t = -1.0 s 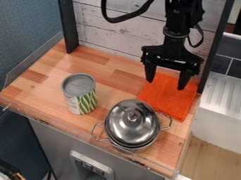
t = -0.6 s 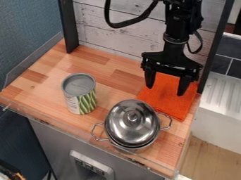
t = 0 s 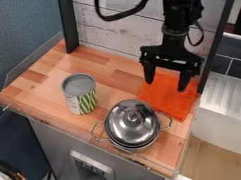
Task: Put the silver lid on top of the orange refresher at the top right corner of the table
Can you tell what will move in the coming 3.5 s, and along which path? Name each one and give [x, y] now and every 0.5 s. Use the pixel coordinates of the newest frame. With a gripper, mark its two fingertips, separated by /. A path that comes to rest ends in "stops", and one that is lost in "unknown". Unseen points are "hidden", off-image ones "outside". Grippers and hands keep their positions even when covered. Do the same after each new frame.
silver pot lid: [132, 123] [132, 123] [132, 123] [132, 123] [131, 124] [149, 100] [162, 91] [164, 96]
black robot gripper: [149, 83]/[181, 91] [129, 114]/[157, 123] [126, 120]/[150, 128] [127, 116]/[142, 122] [127, 115]/[139, 119] [143, 91]/[156, 93] [157, 82]/[168, 84] [159, 87]/[172, 89]

